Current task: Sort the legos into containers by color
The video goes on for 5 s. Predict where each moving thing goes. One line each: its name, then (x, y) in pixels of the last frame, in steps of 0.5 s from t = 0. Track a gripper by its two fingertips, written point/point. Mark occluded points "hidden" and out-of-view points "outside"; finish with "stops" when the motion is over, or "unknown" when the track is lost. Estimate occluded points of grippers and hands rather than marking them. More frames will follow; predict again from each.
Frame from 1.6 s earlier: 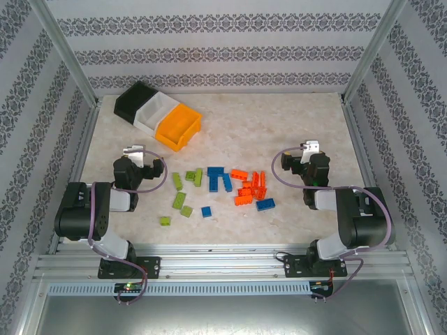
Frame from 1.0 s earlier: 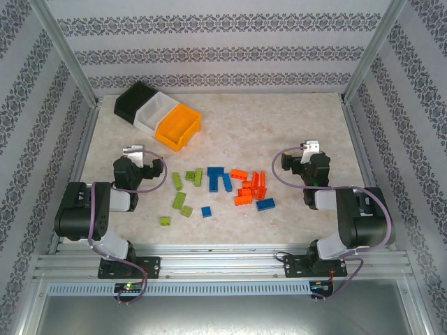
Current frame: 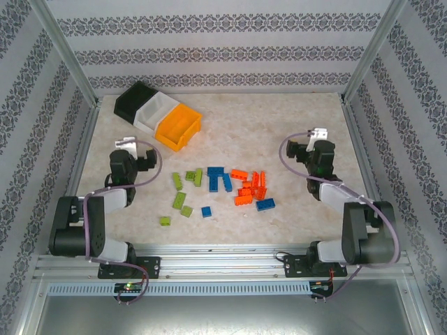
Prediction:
black bin: (135, 102) (135, 102) (135, 102) (138, 104) (145, 109) (153, 114) (157, 117) stops
white bin: (156, 114) (156, 114) (156, 114) (159, 115) (169, 119) (178, 123) (184, 125) stops
orange bin: (178, 127) (178, 127) (178, 127) (182, 128) (193, 130) (204, 133) (211, 134) stops
long orange lego brick: (263, 179) (263, 179) (263, 179) (263, 179) (263, 179) (263, 179) (263, 179) (263, 179) (261, 173) (245, 140) (229, 124)
robot's left gripper: (126, 150)/(150, 149) (113, 141)/(136, 131) (139, 145)/(161, 137) (172, 140)/(193, 137) (190, 137)/(211, 137) (216, 139)/(235, 138) (214, 142)/(234, 140) (176, 151)/(198, 147) (164, 162)/(187, 157) (166, 161)/(187, 156) (158, 163)/(180, 157)
robot's right gripper: (294, 141)/(318, 143) (302, 122)/(321, 135) (258, 142)/(279, 151) (252, 153)/(273, 161) (251, 154)/(272, 163) (263, 168)/(281, 176) (264, 178)/(277, 181) (259, 180)/(269, 182) (263, 182)/(266, 183) (263, 148)/(265, 149) (220, 126)/(222, 126)

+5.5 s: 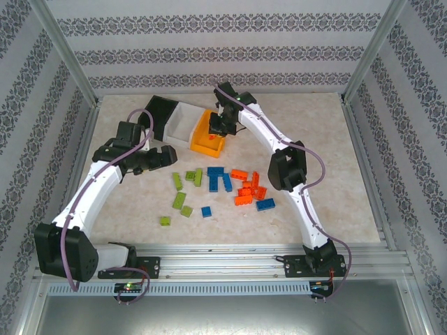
long orange lego brick: (213, 133) (214, 134) (211, 143) stops
long orange lego brick: (255, 180) (255, 180) (255, 180) (255, 180) (255, 180) (255, 180) (255, 180) (257, 181) (261, 177) (258, 163) (240, 141)
robot's left gripper: (151, 165)/(173, 158) (151, 166)/(173, 159) (152, 164)/(173, 157) (159, 160)/(178, 152) (179, 168)/(198, 161) (188, 171)/(209, 166) (186, 172)/(206, 166) (185, 172)/(206, 166) (184, 172)/(205, 166) stops
robot's right gripper: (213, 134)/(215, 134) (213, 132)/(218, 134) (212, 132)/(220, 135) (219, 126)/(230, 130) (257, 172)/(271, 177) (255, 179)/(268, 183) (252, 179)/(265, 182) (251, 180)/(261, 183) (258, 177)/(262, 179) (259, 164)/(263, 166) (235, 135)/(239, 137)

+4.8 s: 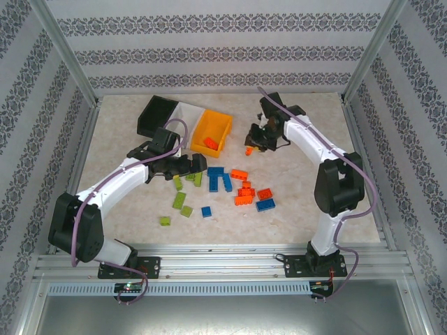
long orange lego brick: (250, 148) (224, 130) (219, 128) stops
wide orange lego brick: (264, 194) (264, 194) (264, 194) (264, 194) (264, 194) (264, 194) (264, 194) (264, 195) (265, 192) (254, 164) (231, 133)
orange lego brick: (245, 192) (245, 192) (245, 192) (245, 192) (245, 192) (245, 192) (244, 192) (239, 193) stops
robot's left gripper: (183, 172)/(204, 167) (176, 169)/(197, 163) (172, 174)/(193, 168) (174, 176)/(195, 170) (177, 176)/(198, 169) (176, 174)/(197, 169) (174, 174)/(194, 168) (171, 179)/(192, 173) (171, 179)/(192, 174) (174, 174)/(195, 168) (174, 162)/(194, 156)
robot's right gripper: (248, 147)/(252, 148) (224, 124)/(229, 127) (213, 119)/(222, 124) (231, 141)/(245, 146) (258, 179)/(273, 184) (255, 189)/(271, 191) (258, 192)/(273, 194) (256, 193)/(271, 195) (258, 192)/(269, 194) (251, 156)/(262, 159) (226, 126)/(235, 132)

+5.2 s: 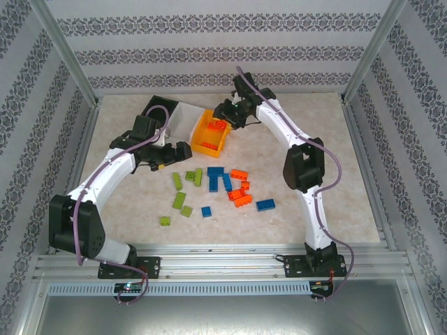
wide orange lego brick: (220, 124) (211, 125) (209, 137) stops
long green lego brick: (177, 181) (177, 181) (177, 181) (177, 181) (177, 181) (177, 181) (168, 174) (165, 130) (181, 121) (188, 126) (191, 127)
robot's left gripper: (169, 163)/(189, 156) (159, 167)/(180, 159) (159, 169)/(179, 160) (168, 178)/(186, 170) (171, 179)/(185, 174) (175, 181)/(181, 179) (166, 173)/(170, 171) (162, 129)/(165, 127) (177, 120)/(182, 117) (174, 131)/(184, 125) (179, 196)/(193, 195)
robot's right gripper: (216, 119)/(225, 124) (206, 118)/(216, 125) (208, 118)/(220, 126) (240, 139)/(254, 144) (252, 158)/(265, 164) (251, 158)/(264, 163) (247, 149)/(260, 154) (243, 148)/(256, 154) (235, 157)/(248, 162) (235, 157)/(249, 162) (242, 174)/(256, 178)

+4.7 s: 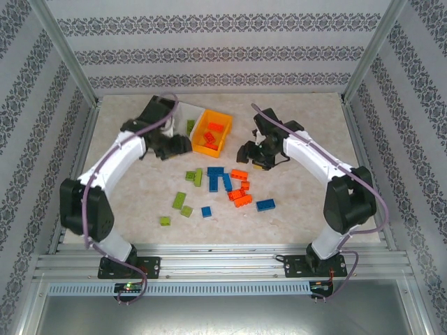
wide green lego brick: (179, 200) (179, 200) (178, 183) (177, 165) (177, 150) (178, 136) stops
long green lego brick: (198, 177) (198, 177) (198, 177) (198, 177) (198, 177) (198, 177) (198, 177) (198, 177) (199, 174) (198, 166) (193, 149)
robot's left gripper: (177, 154)/(189, 151) (177, 197)/(191, 196) (176, 200)/(189, 201) (177, 195)/(184, 195) (173, 133)/(178, 131) (175, 121)/(187, 119) (162, 143)/(176, 140) (151, 175)/(166, 169) (152, 175)/(167, 168) (155, 173)/(169, 167) (158, 178)/(172, 170)
robot's right gripper: (240, 162)/(254, 167) (241, 175)/(255, 179) (240, 175)/(254, 179) (238, 173)/(252, 177) (236, 169)/(250, 172) (233, 163)/(247, 167) (200, 171)/(212, 171) (193, 177)/(204, 176) (196, 179)/(203, 178) (195, 160)/(202, 161) (189, 117)/(195, 120)

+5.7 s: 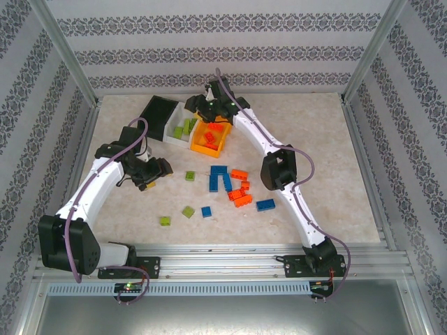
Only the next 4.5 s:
small green lego brick: (190, 176) (190, 176) (190, 176) (190, 176) (189, 176) (183, 163) (178, 132) (184, 131) stops
robot's left gripper: (155, 183)/(169, 175) (157, 190)/(173, 183) (181, 171)/(196, 167) (186, 170)/(202, 169) (185, 179)/(196, 179) (185, 174)/(193, 174) (173, 124)/(181, 123) (171, 125)/(182, 122) (168, 139)/(180, 136) (161, 165)/(174, 161)
robot's right gripper: (187, 108)/(195, 114) (192, 110)/(203, 117) (238, 141)/(251, 147) (246, 147)/(259, 154) (244, 148)/(257, 155) (238, 148)/(251, 155) (238, 150)/(251, 156) (240, 152)/(254, 159) (238, 156)/(252, 161) (231, 173)/(248, 177)

